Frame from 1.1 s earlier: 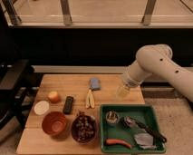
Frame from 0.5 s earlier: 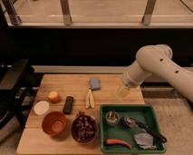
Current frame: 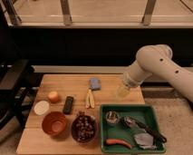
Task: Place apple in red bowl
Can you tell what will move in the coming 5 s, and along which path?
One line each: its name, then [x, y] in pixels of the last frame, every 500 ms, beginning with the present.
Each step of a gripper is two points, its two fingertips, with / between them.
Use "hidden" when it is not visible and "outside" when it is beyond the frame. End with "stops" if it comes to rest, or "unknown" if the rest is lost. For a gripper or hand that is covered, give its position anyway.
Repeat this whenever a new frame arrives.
robot's right gripper: [118, 100]/[121, 80] [117, 100]/[121, 80] [117, 100]/[121, 80] [116, 99]/[119, 79] [98, 97]/[99, 78] [81, 99]/[82, 81] [80, 99]/[81, 81] [70, 96]/[72, 79] [59, 96]/[60, 78] [54, 99]/[52, 81] [55, 102]/[51, 85]

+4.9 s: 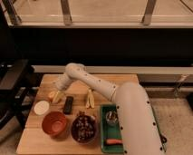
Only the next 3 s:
red-yellow apple: [53, 97] [53, 97] [55, 97] [65, 93] [68, 100] [53, 110] [53, 115]
robot's right gripper: [54, 101]/[51, 85] [54, 103]/[51, 90] [56, 97]/[55, 94] [66, 93]/[66, 92] [69, 101]/[69, 100] [55, 113]/[54, 105] [53, 126]/[53, 105]

